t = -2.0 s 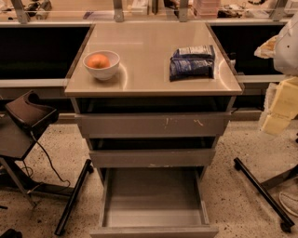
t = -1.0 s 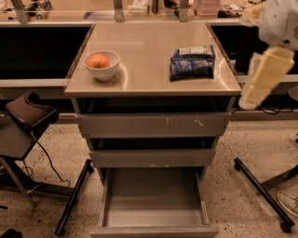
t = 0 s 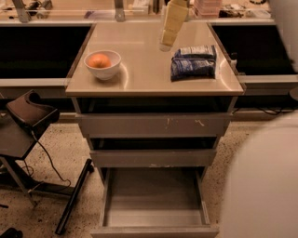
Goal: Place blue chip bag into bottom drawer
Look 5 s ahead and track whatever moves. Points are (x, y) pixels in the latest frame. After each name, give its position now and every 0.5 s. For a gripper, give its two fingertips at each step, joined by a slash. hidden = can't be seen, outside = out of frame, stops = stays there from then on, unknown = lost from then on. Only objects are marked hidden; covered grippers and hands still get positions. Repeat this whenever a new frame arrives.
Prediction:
blue chip bag: (193, 63) (193, 63) (193, 63) (193, 63) (193, 63) (193, 63) (193, 63) (191, 64) (190, 63) (188, 59) (176, 51)
robot gripper with yellow fingers: (164, 49)/(164, 4) (159, 39)/(160, 2) (164, 46)/(167, 6) (173, 64)/(181, 24) (177, 73)/(186, 36) (177, 77)/(186, 43) (177, 78)/(185, 46) (177, 76)/(183, 51) (178, 72)/(182, 56) (175, 66)/(177, 59) (163, 57)/(165, 51)

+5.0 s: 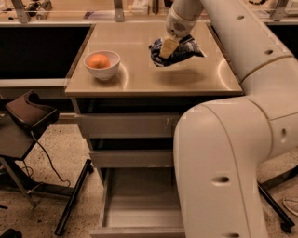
blue chip bag: (176, 51) (171, 47) (179, 56) (189, 63) (201, 66) (216, 101) (220, 113) (214, 131) (208, 167) (201, 175) (196, 180)
robot gripper with yellow fingers: (163, 57)/(165, 51) (156, 55)/(159, 48) (162, 63)/(165, 56) (170, 70)/(173, 62) (180, 73)/(181, 65) (194, 107)/(195, 98) (198, 117)/(198, 109) (194, 135)/(195, 127) (192, 169)/(192, 162) (188, 176)/(188, 170) (184, 180)/(184, 175)

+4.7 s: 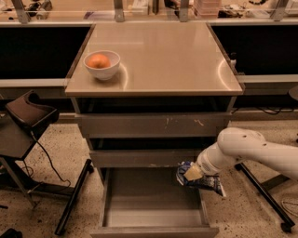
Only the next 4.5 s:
blue chip bag: (199, 177) (195, 181) (191, 185) (187, 190) (185, 194) (182, 198) (176, 203) (173, 207) (173, 206) (174, 204)
robot gripper with yellow fingers: (186, 178)/(186, 172) (183, 182)/(183, 176) (180, 185)/(180, 180) (177, 189)/(178, 185) (175, 193)/(176, 188) (172, 196)/(173, 192) (167, 201)/(168, 197) (164, 205)/(165, 200) (164, 206)/(166, 196) (162, 208)/(166, 191)

